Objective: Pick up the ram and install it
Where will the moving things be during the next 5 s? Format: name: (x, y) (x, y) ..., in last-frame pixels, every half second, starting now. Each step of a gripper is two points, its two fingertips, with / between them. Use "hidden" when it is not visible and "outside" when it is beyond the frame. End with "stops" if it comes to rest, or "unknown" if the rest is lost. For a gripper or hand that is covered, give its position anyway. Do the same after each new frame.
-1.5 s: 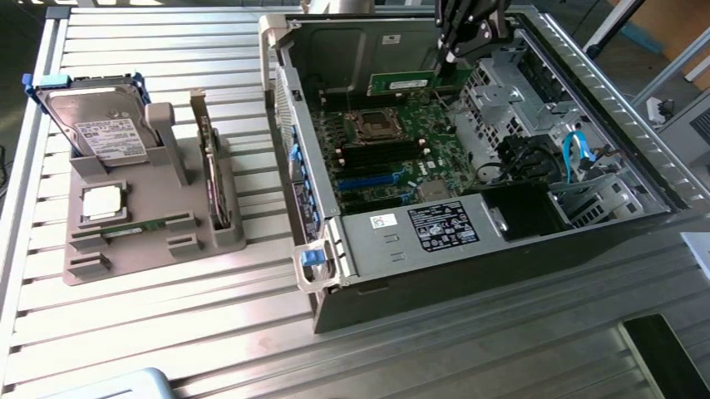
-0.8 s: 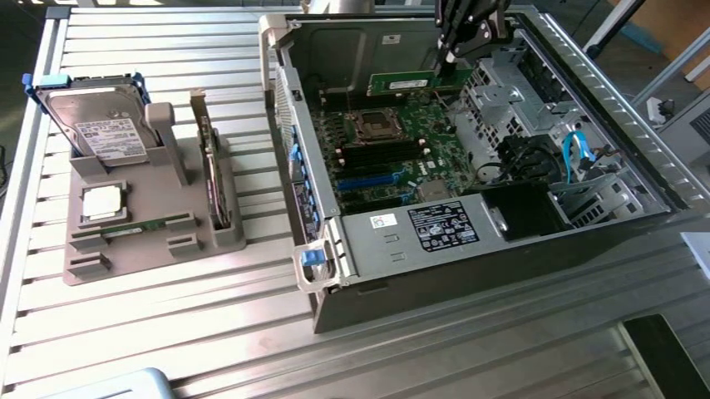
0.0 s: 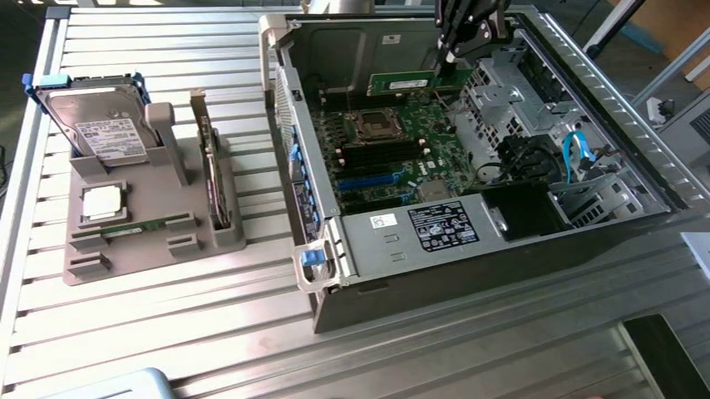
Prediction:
green RAM stick: (418, 81) (416, 88) (413, 95) (411, 102) (408, 109) (406, 115) (403, 121) (401, 125) (399, 130) (398, 133) (396, 136)
black robot gripper: (440, 80)/(439, 75) (437, 87)/(436, 82) (434, 94)/(433, 89) (431, 101)/(430, 96) (428, 107)/(427, 103) (426, 114)/(425, 109) (423, 119)/(422, 115) (421, 124)/(420, 120) (419, 128)/(418, 124) (417, 132)/(416, 128) (415, 135)/(414, 131)

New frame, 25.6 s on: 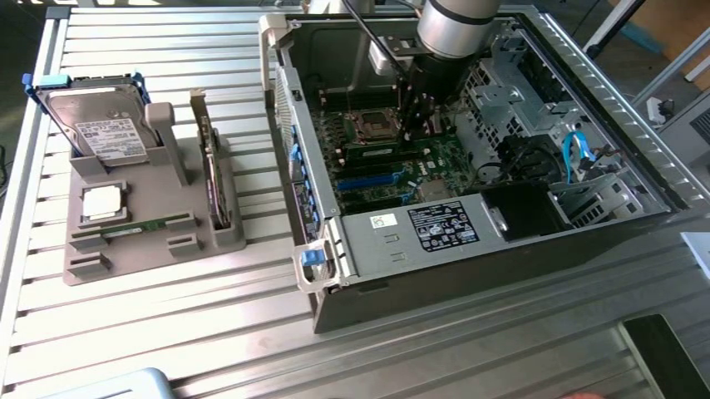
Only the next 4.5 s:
black robot gripper: (402, 149)/(401, 144) (402, 149)/(401, 144) (402, 149)/(401, 145) (402, 150)/(401, 146) (402, 151)/(400, 146) (404, 154)/(399, 143) (406, 155)/(399, 140) (408, 152)/(401, 136) (412, 144)/(404, 129) (415, 136)/(407, 120)

